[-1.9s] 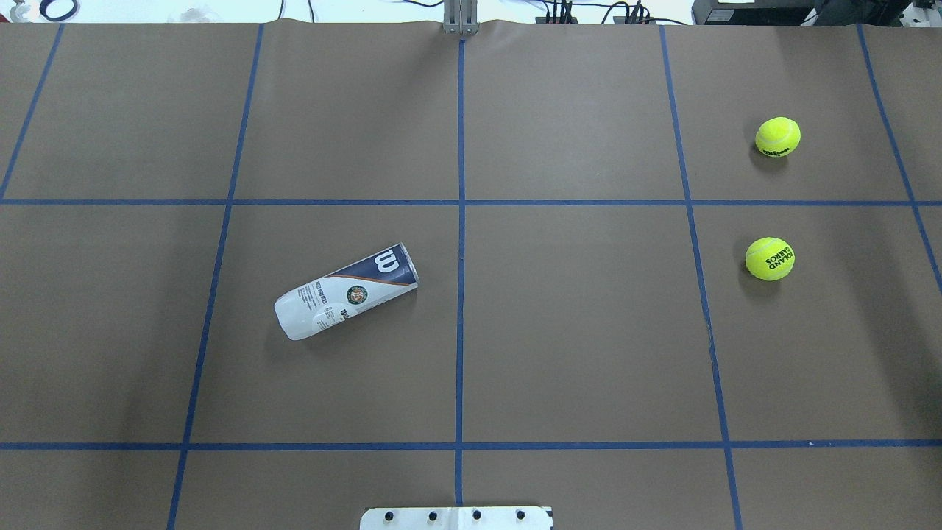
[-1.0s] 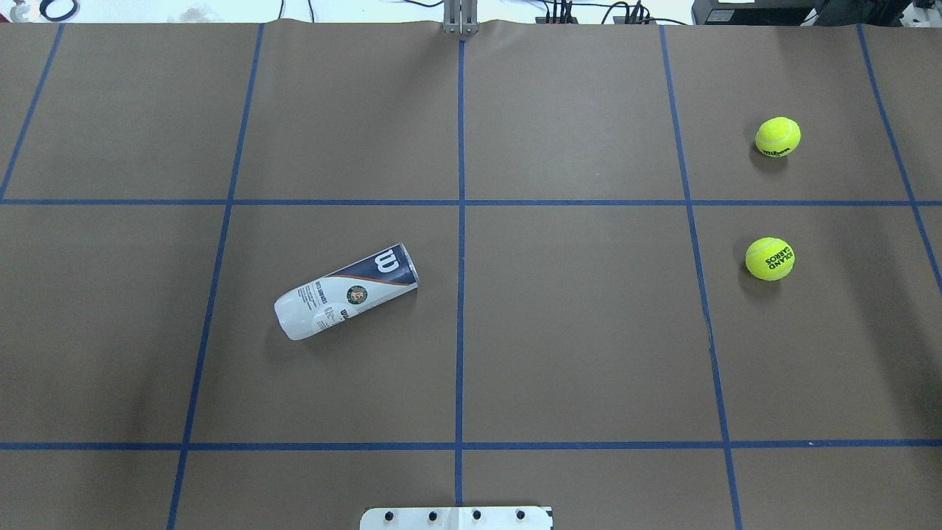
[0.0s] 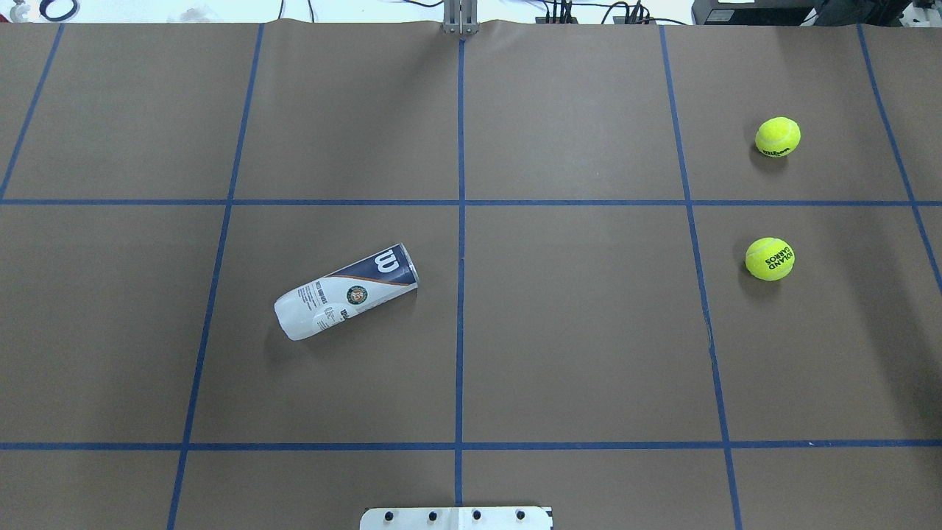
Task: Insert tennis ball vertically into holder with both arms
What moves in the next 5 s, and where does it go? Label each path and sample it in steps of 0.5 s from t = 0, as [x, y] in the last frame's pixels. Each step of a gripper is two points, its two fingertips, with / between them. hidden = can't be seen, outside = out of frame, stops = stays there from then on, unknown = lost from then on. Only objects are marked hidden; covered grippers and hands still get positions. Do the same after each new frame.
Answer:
robot's left gripper: outside [5, 75]/[42, 128] [208, 149]/[237, 199] [343, 205]/[375, 255] [374, 232]/[403, 281] [386, 241]/[414, 290] [389, 237]/[415, 285] [387, 231]/[413, 279] [390, 231]/[415, 278] [390, 233]/[415, 279] [394, 238]/[418, 284]

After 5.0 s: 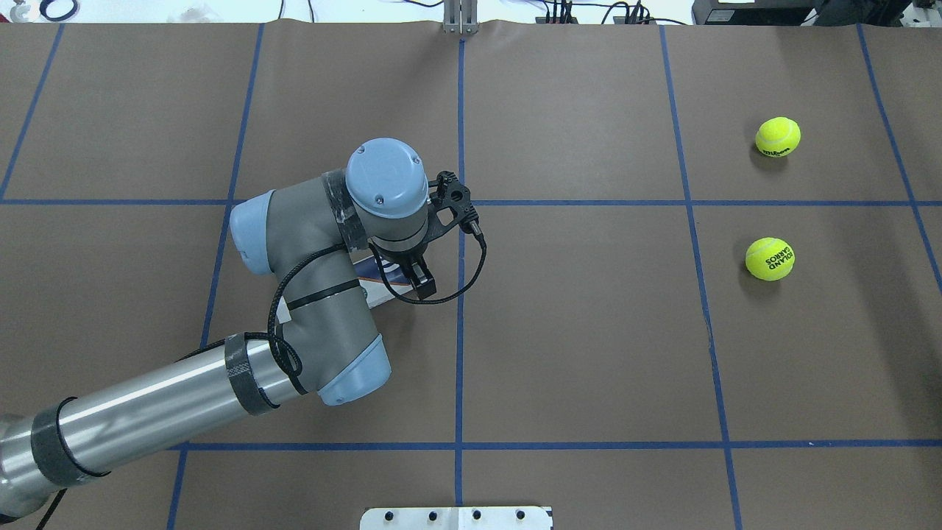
clear tennis ball can: [347, 293] [347, 293] [347, 293] [347, 293] [363, 261] [386, 213] [418, 162] [466, 100] [459, 92] [425, 133] [428, 155]
robot's left gripper: [394, 238]/[418, 284] [397, 243]/[420, 290] [395, 245]/[418, 290] [396, 247]/[417, 288] [402, 237]/[422, 276] [420, 178]/[443, 220] [453, 83]/[491, 123] [475, 7]/[524, 37] [424, 24]/[474, 46] [392, 81]/[438, 107] [407, 106]/[452, 132]

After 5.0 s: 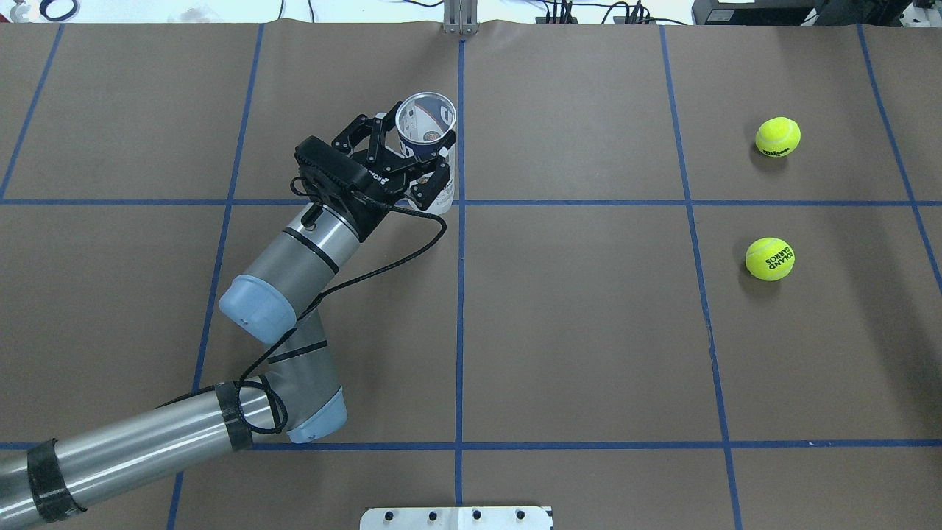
clear tennis ball can: [428, 155] [436, 161] [439, 174] [439, 179] [437, 187] stops
robot's left gripper: [407, 106]/[452, 131] [415, 111]/[459, 136] [418, 126]/[462, 150] [419, 132]/[462, 156] [413, 138]/[464, 167] [419, 131]/[472, 160] [430, 87]/[492, 123] [339, 129]/[394, 172] [342, 197]/[387, 235] [350, 220]/[393, 253] [366, 219]/[409, 250]

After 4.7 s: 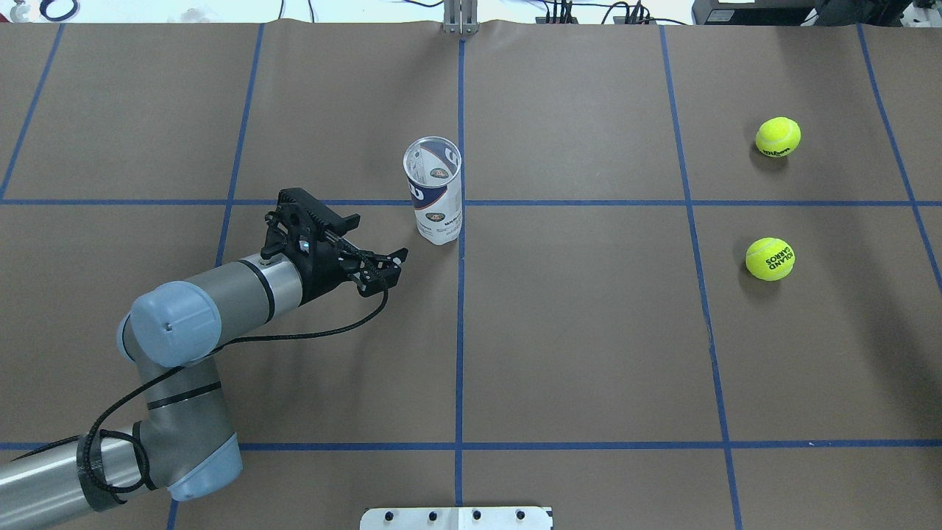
yellow Roland Garros tennis ball: [770, 259] [770, 259] [770, 259] [770, 259] [770, 259] [770, 259] [767, 255] [752, 230] [737, 205] [722, 181] [703, 171]
robot's left gripper: [360, 220]/[404, 252] [366, 218]/[410, 250] [367, 219]/[410, 250] [365, 220]/[408, 251] [364, 219]/[407, 250] [363, 220]/[407, 251] [362, 221]/[405, 252] [362, 221]/[405, 252] [365, 222]/[408, 253] [383, 217]/[426, 246] [395, 207]/[440, 235]
robot's right gripper: outside [919, 186]/outside [806, 213]/[857, 212] [767, 247]/[818, 242] [757, 259]/[808, 252] [750, 263]/[799, 253] [745, 265]/[792, 254] [746, 263]/[780, 254] [729, 219]/[762, 213] [698, 184]/[733, 182] [675, 166]/[711, 167]

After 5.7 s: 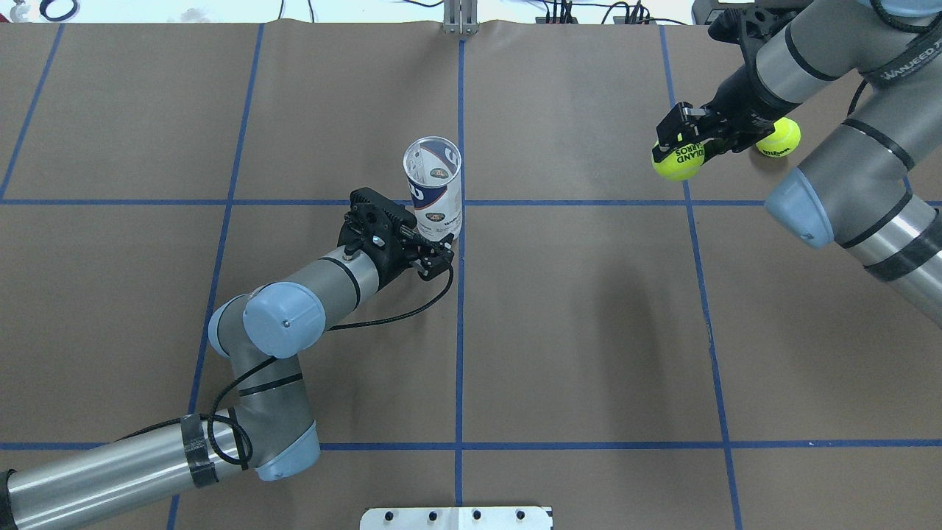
yellow Roland Garros tennis ball: [677, 158] [646, 154] [615, 146] [580, 133] [534, 135] [504, 136] [490, 137] [475, 135] [470, 133] [456, 121] [451, 115]
robot's left gripper: [404, 209]/[449, 236] [412, 207]/[457, 233] [411, 198]/[457, 223] [418, 196]/[464, 221] [416, 197]/[462, 221] [418, 198]/[463, 222] [427, 194]/[473, 218] [428, 194]/[473, 218] stops
robot's right gripper: [655, 159]/[691, 161] [622, 156]/[659, 162] [590, 145]/[628, 154] [558, 125]/[598, 138] [508, 123]/[551, 140] [476, 132]/[521, 150] [463, 130]/[508, 149] [448, 130]/[493, 147] [444, 128]/[489, 145] [432, 118]/[477, 135] [425, 108]/[470, 125]

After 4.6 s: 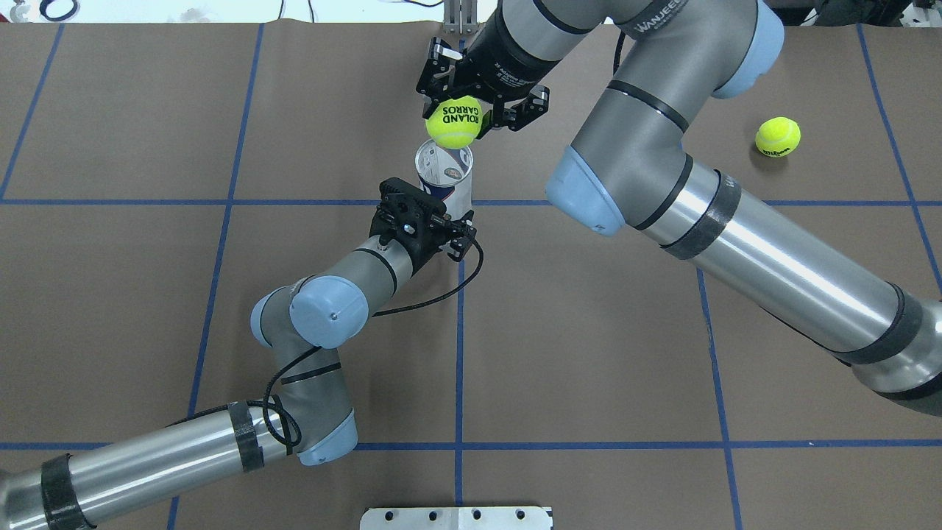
yellow Roland Garros tennis ball: [453, 119] [450, 114] [445, 118] [438, 129] [440, 148] [443, 188] [445, 212] stops
robot's right gripper: [429, 116]/[474, 133] [425, 108]/[469, 125] [421, 113]/[465, 130] [414, 124]/[458, 141] [411, 129]/[457, 147] [404, 123]/[466, 147] [424, 95]/[486, 120] [551, 37]/[608, 57] [708, 30]/[759, 29] [769, 71]/[818, 58] [764, 105]/[811, 90]

